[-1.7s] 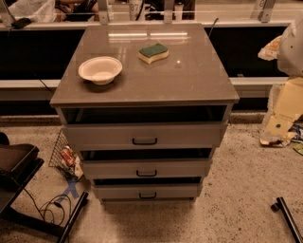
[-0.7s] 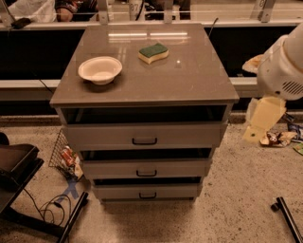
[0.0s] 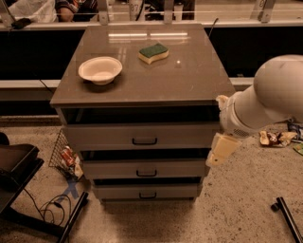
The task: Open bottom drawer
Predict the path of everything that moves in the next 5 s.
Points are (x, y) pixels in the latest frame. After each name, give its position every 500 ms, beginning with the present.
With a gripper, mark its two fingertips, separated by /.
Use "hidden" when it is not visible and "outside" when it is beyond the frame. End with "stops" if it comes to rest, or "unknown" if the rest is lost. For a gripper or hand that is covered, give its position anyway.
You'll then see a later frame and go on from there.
white gripper with yellow fingers: (218, 98)/(212, 164) (219, 121)/(211, 184) (224, 141)/(214, 202) (224, 158)/(213, 218) (212, 172)/(202, 229) (207, 180)/(200, 233) (202, 183)/(199, 234) (194, 186)/(193, 235) (176, 193)/(176, 241) (165, 199)/(165, 241) (159, 199)/(159, 241)

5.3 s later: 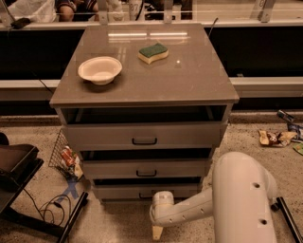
gray drawer with black handle: (147, 189) (147, 189) (147, 189) (147, 189) (147, 190) (147, 193) (147, 196) (147, 196) (147, 197) stops
white gripper with yellow fingers: (156, 198)/(156, 239) (153, 195)/(153, 234) (151, 194)/(152, 231) (151, 194)/(152, 228) (150, 196)/(151, 221) (150, 201)/(151, 216) (150, 206)/(151, 211) (151, 207)/(151, 211) (151, 210)/(151, 214) (151, 212)/(152, 216) (152, 215)/(153, 219)

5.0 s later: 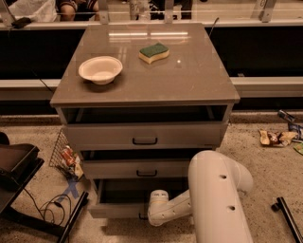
white gripper with yellow fingers: (152, 215)/(153, 219) (152, 216)/(153, 220) (152, 216)/(153, 220) (152, 216)/(153, 220) (152, 216)/(153, 220) (152, 216)/(153, 220) (152, 216)/(153, 220) (152, 216)/(153, 220) (152, 216)/(153, 220) (153, 211)/(154, 229) (154, 206)/(156, 239)

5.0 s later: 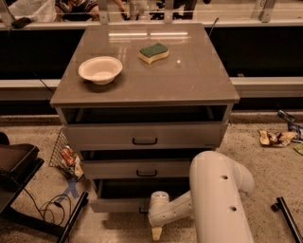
white gripper with yellow fingers: (154, 206)/(156, 239) (156, 212)/(157, 228) (157, 218)/(157, 222) (157, 219)/(157, 222) (157, 219)/(158, 223) (158, 220)/(158, 223) (158, 220)/(158, 223) (158, 209)/(160, 238) (158, 204)/(160, 241) (156, 203)/(158, 241) (154, 203)/(156, 241)

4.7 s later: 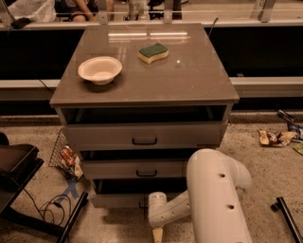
gray drawer with black handle: (147, 194) (147, 194) (147, 194) (147, 195) (147, 197) (147, 199) stops
white gripper with yellow fingers: (155, 203)/(158, 241) (153, 203)/(155, 241) (151, 204)/(152, 240) (148, 205)/(149, 235) (147, 211)/(148, 220) (147, 215)/(147, 220) (148, 216)/(148, 220) (149, 216)/(149, 220) (150, 217)/(150, 221) stops

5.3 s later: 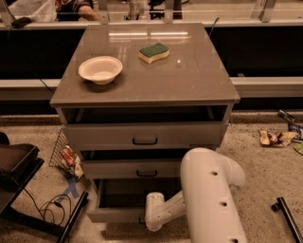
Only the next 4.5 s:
white gripper with yellow fingers: (151, 219)/(152, 223) (152, 220)/(152, 223) (152, 220)/(153, 224) (153, 220)/(153, 223) (159, 222)/(159, 225) (167, 225)/(167, 228) (176, 228)/(176, 232) (174, 219)/(174, 222) (173, 206)/(173, 209) (172, 198)/(172, 202)

